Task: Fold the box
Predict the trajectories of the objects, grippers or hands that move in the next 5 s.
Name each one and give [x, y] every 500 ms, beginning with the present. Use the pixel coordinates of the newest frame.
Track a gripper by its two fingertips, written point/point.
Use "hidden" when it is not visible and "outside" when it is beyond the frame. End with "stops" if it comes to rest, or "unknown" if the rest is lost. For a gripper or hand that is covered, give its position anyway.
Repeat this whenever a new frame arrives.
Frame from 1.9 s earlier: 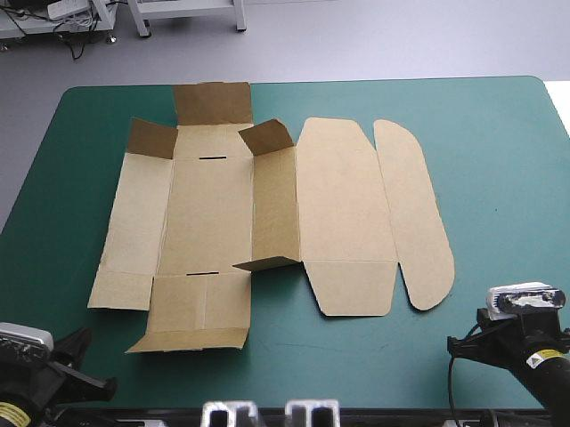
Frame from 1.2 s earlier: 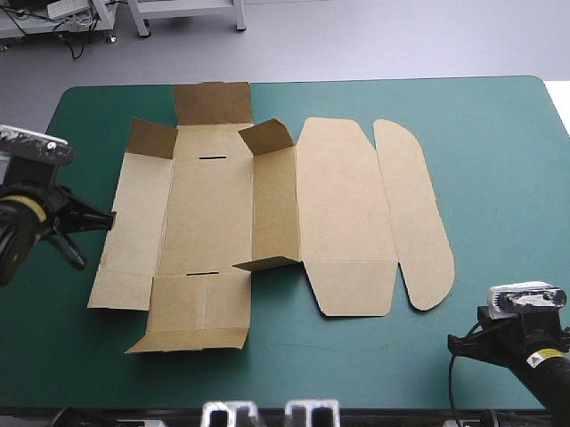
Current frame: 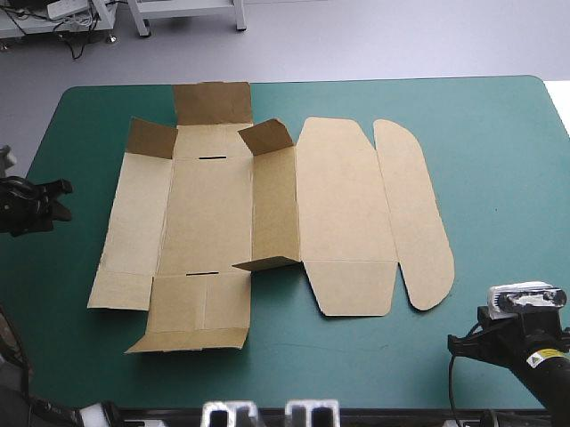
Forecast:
brown cardboard box: [267, 218] [267, 218] [267, 218] [270, 217] [269, 206] [284, 216] [328, 279] [347, 287] [352, 288] stops
left gripper: [71, 216]/[53, 228] [105, 234]/[74, 251] [123, 239]/[101, 256] [139, 241]/[128, 249] [148, 210]/[144, 212] [182, 162]/[179, 165] [265, 155]/[265, 160] [310, 154]/[310, 159] [316, 160]/[316, 165] [314, 167]/[314, 172] [313, 173]/[313, 179]
right gripper: [479, 309]/[486, 308] [479, 309]/[486, 308] [479, 309]/[486, 308] [479, 309]/[486, 308] [477, 309]/[484, 308] [476, 306]/[483, 305] [481, 299]/[488, 298] [495, 233]/[501, 231] [489, 195]/[494, 196] [479, 163]/[484, 165] [470, 135]/[473, 139]

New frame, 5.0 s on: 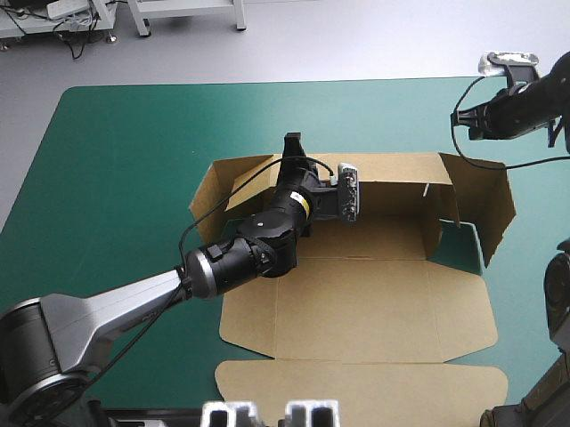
left gripper: [313, 173]/[313, 179] [313, 173]/[313, 178] [313, 172]/[313, 177] [313, 172]/[313, 177] [313, 171]/[313, 176] [314, 170]/[314, 175] [320, 167]/[320, 172] [325, 157]/[322, 175] [332, 149]/[328, 170] [364, 174]/[358, 187] [397, 201]/[389, 205]
right gripper: [470, 133]/[474, 137] [461, 158]/[464, 163] [452, 184]/[454, 190] [446, 205]/[447, 211] [438, 219]/[440, 226] [429, 215]/[431, 222] [433, 199]/[443, 218] [437, 195]/[444, 217] [439, 193]/[444, 215] stops

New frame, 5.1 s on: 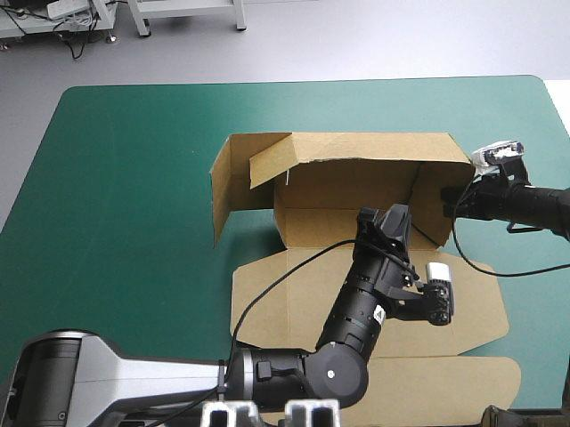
brown cardboard box: [362, 279] [345, 274] [329, 269] [317, 264] [312, 258] [312, 258] [312, 258] [321, 266] [314, 249] [306, 232] [301, 228]
left gripper: [404, 206]/[395, 209] [229, 129]/[218, 131] [84, 79]/[73, 82] [86, 160]/[80, 172] [92, 193]/[89, 207] [107, 192]/[104, 205] [118, 189]/[116, 201] [121, 186]/[119, 195] [120, 175]/[119, 183] [131, 163]/[132, 170] [154, 155]/[155, 161]
right gripper: [442, 192]/[445, 211] [425, 185]/[430, 197] [408, 179]/[414, 185] [387, 174]/[395, 179] [379, 174]/[389, 178] [399, 163]/[416, 166] [387, 169]/[407, 173] [376, 177]/[387, 180] [380, 152]/[388, 155] [380, 129]/[388, 132] [366, 123]/[375, 126]

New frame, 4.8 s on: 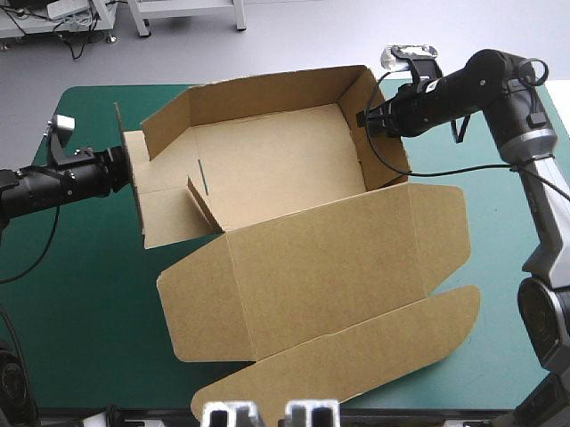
brown cardboard box: [304, 231] [295, 221] [287, 215] [278, 216] [277, 214] [286, 205] [298, 193] [308, 184] [306, 182] [302, 186] [298, 188]
left gripper: [151, 157]/[152, 164] [158, 150]/[159, 156] [163, 144]/[164, 151] [172, 152]/[173, 159] [163, 137]/[165, 144] [137, 107]/[141, 115] [137, 124]/[139, 132] [138, 135]/[140, 142] [146, 122]/[148, 129] [165, 119]/[167, 127] [182, 120]/[183, 128]
right gripper: [371, 127]/[380, 130] [357, 116]/[366, 120] [342, 109]/[351, 114] [329, 112]/[338, 117] [333, 113]/[342, 118] [360, 106]/[369, 111] [395, 95]/[404, 101] [421, 87]/[429, 92] [409, 86]/[417, 91] [390, 88]/[398, 93] [377, 89]/[385, 95]

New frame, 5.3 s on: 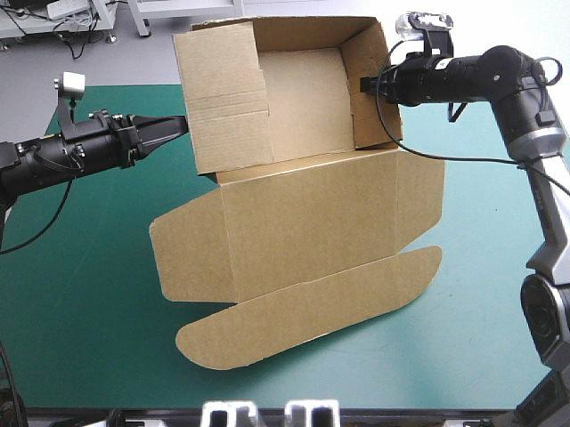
brown cardboard box: [297, 187] [291, 189] [286, 195] [282, 202] [269, 210] [253, 227] [266, 262] [276, 272] [281, 273] [291, 266] [292, 264]
left gripper: [187, 121]/[188, 129] [190, 122]/[191, 129] [188, 128]/[189, 136] [187, 135]/[187, 143] [175, 145]/[173, 153] [150, 162]/[142, 170] [183, 180]/[175, 183] [210, 186]/[203, 188] [218, 188]/[211, 190] [234, 188]/[208, 184] [221, 154]/[195, 155]
right gripper: [375, 89]/[383, 94] [368, 92]/[376, 98] [359, 96]/[367, 101] [349, 99]/[357, 104] [331, 108]/[339, 113] [307, 122]/[315, 127] [330, 159]/[338, 162] [341, 181]/[349, 182] [340, 188]/[349, 188] [339, 178]/[363, 173] [349, 156]/[375, 153]

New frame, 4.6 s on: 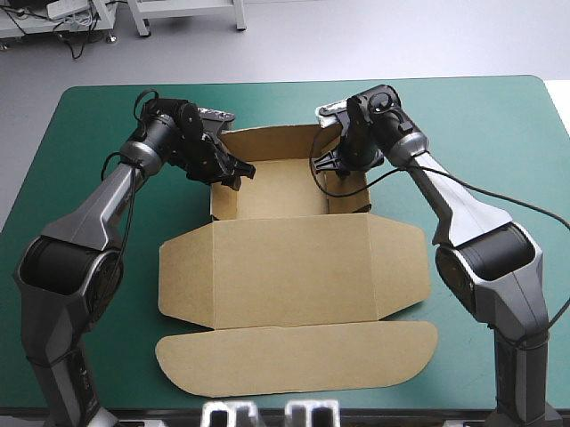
brown cardboard box: [293, 265] [292, 264] [291, 263] [290, 262] [290, 262] [347, 237] [427, 205] [448, 204] stops
left gripper: [238, 188]/[208, 182] [217, 145]/[192, 148] [196, 103]/[176, 115] [174, 62]/[160, 81] [107, 186]/[107, 196] [86, 289]/[89, 295] [81, 334]/[86, 340] [78, 334]/[83, 339] [82, 333]/[88, 339] [118, 332]/[123, 338] [135, 331]/[140, 336]
right gripper: [339, 176]/[367, 170] [351, 151]/[377, 149] [363, 126]/[387, 128] [374, 102]/[397, 108] [359, 154]/[380, 156] [413, 148]/[429, 149] [501, 130]/[513, 131] [529, 141]/[551, 144] [529, 126]/[549, 131] [493, 257]/[500, 253] [475, 317]/[482, 315]

